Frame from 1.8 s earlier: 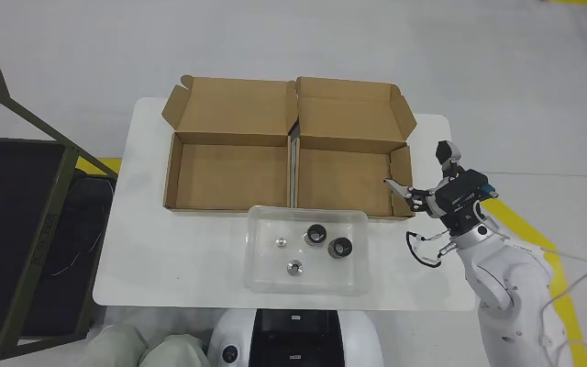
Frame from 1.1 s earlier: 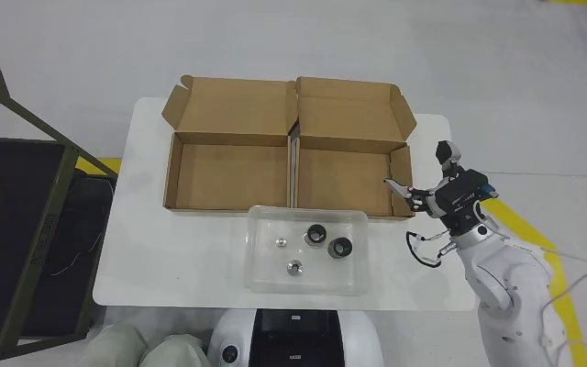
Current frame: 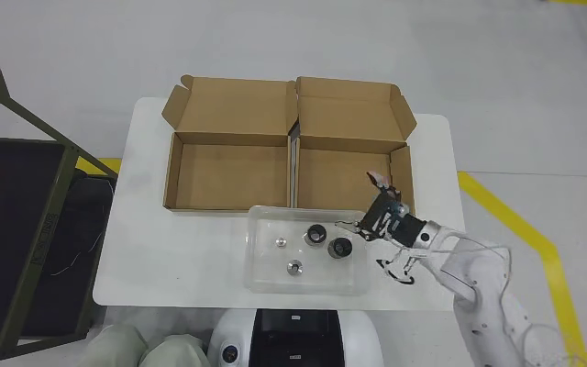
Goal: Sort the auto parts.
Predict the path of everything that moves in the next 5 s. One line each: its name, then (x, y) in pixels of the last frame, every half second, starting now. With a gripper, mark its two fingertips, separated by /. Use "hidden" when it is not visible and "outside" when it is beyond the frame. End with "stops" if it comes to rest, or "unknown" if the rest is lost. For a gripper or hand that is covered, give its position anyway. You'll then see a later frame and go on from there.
dark metal sleeve: (340, 248) hidden hidden hidden hidden (336, 247) (330, 241) (320, 232) (298, 215) (293, 187) (314, 156)
robot's right gripper: (335, 226)/(370, 172) (328, 263)/(345, 205) (330, 279)/(337, 222) (335, 275)/(342, 220) (338, 271)/(343, 222) (336, 260)/(336, 238) (335, 262)/(334, 239) (323, 250)/(323, 225) (296, 223)/(302, 195) (288, 205)/(294, 171) (303, 170)/(318, 129)

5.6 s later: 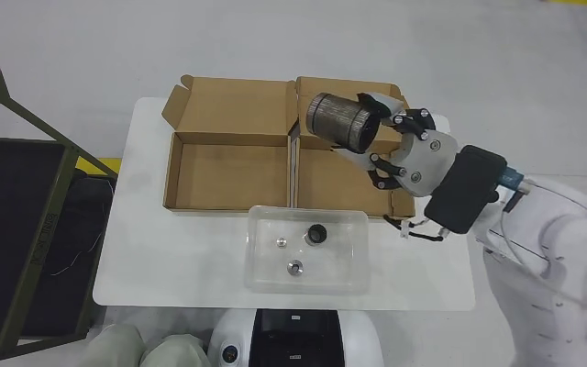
dark metal sleeve: (342, 122) (330, 128) (327, 131) (336, 140) (334, 155) (327, 167) (322, 173) (321, 174) hidden hidden (321, 174)
robot's right gripper: (335, 144)/(359, 100) (322, 149)/(342, 110) (317, 142)/(334, 115) (325, 148)/(340, 128) (328, 157)/(342, 141) (320, 172)/(331, 156) (316, 177)/(327, 162) (305, 187)/(330, 148) (292, 204)/(314, 149) (287, 239)/(298, 179) (296, 262)/(302, 203)

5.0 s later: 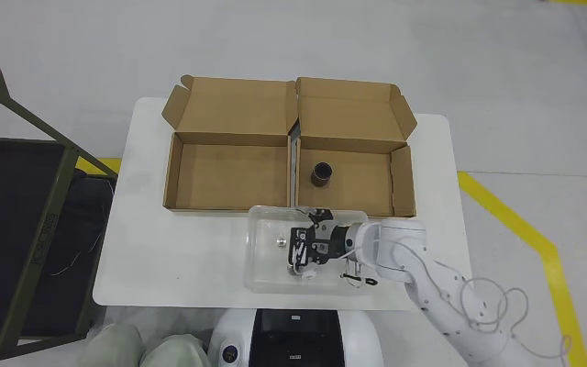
dark metal sleeve: hidden hidden hidden hidden hidden hidden (298, 227) (288, 211) (285, 192) (289, 174) (295, 161)
robot's right gripper: (297, 263)/(302, 204) (304, 269)/(307, 215) (313, 260)/(318, 213) (312, 254)/(317, 216) (310, 246)/(313, 225) (302, 249)/(304, 225) (292, 239)/(297, 213) (284, 224)/(291, 195) (275, 205)/(284, 172) (278, 188)/(291, 149) (285, 181)/(301, 140)

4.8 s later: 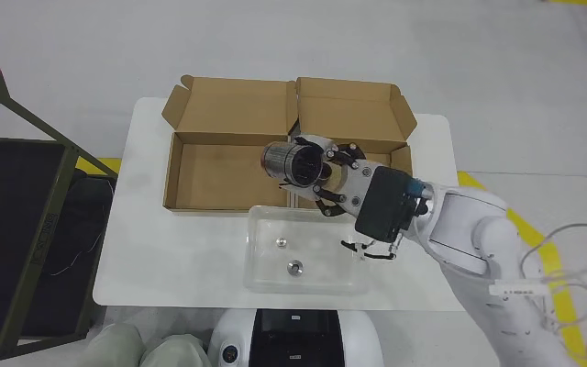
dark metal sleeve: (292, 163) (307, 157) (327, 149) (341, 153) (356, 157) (354, 165) (348, 173) (343, 179) stops
robot's right gripper: (282, 183)/(298, 141) (291, 170)/(310, 132) (314, 161)/(332, 133) (335, 156)/(352, 135) (347, 163)/(363, 147) (345, 171)/(359, 158) (339, 177)/(352, 165) (332, 185)/(349, 169) (327, 187)/(357, 154) (308, 207)/(335, 159) (293, 250)/(307, 196)

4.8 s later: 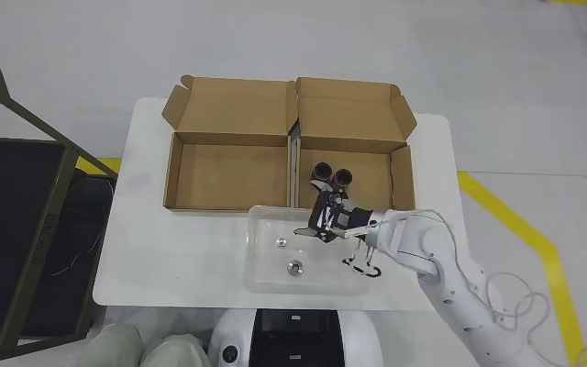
silver metal bushing: (294, 268) (294, 268) (294, 268) (294, 268) hidden hidden hidden (263, 208) (271, 159) (290, 136) (293, 132)
robot's right gripper: (296, 235)/(316, 181) (294, 265)/(299, 218) (302, 277)/(301, 239) (300, 279)/(298, 245) (291, 277)/(289, 248) (292, 266)/(290, 255) (279, 258)/(277, 244) (259, 217)/(260, 201) (266, 166)/(272, 148) (283, 147)/(292, 125) (286, 143)/(296, 122)

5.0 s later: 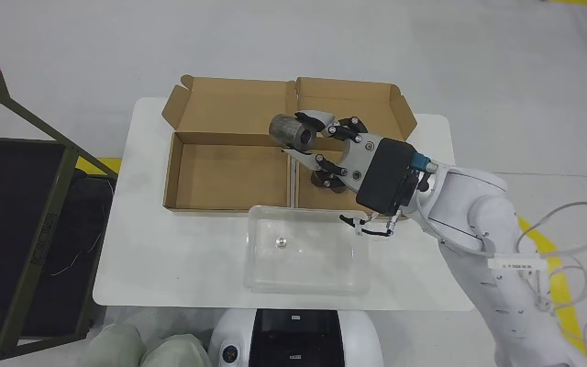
silver metal bushing: (293, 132) (293, 132) (276, 125) (256, 118) (250, 136) (247, 158) (246, 174) (245, 184) (246, 185) (247, 184) hidden
robot's right gripper: (286, 143)/(296, 122) (286, 143)/(296, 122) (271, 132)/(278, 114) (250, 119)/(256, 106) (242, 141)/(248, 131) (239, 164)/(244, 155) (241, 176)/(246, 168) (237, 187)/(249, 168) (217, 185)/(234, 149) (203, 186)/(219, 138) (216, 195)/(235, 140)

